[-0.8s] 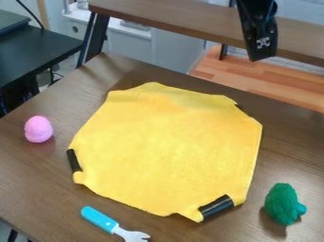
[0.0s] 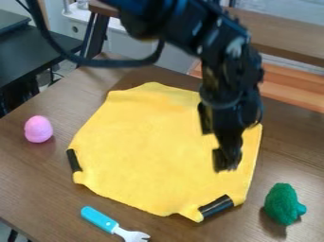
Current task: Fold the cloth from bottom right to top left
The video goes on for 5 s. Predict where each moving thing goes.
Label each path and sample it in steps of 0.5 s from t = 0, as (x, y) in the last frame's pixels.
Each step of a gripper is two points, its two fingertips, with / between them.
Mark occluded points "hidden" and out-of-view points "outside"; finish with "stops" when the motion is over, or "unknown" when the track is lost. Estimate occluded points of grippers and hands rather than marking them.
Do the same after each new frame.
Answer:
yellow cloth with black tape: (166, 149) (166, 149) (166, 149) (166, 149) (160, 145) (153, 141) (150, 138) (151, 132) (154, 126) (156, 118) (154, 116)
black robot gripper: (232, 168)/(219, 171) (232, 198)/(216, 199) (228, 220)/(212, 217) (223, 236)/(205, 218) (212, 213)/(195, 194) (185, 176)/(171, 165) (155, 142)/(148, 141) (147, 119)/(142, 119) (147, 99)/(142, 100) (147, 87)/(141, 88) (142, 84)/(137, 85)

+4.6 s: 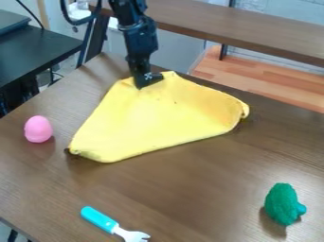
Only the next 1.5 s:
yellow cloth with black tape: (156, 116) (153, 116) (151, 116) (148, 116)
black robot gripper: (146, 85)/(141, 87) (141, 84)/(136, 84) (136, 82)/(131, 82) (131, 80)/(127, 79)

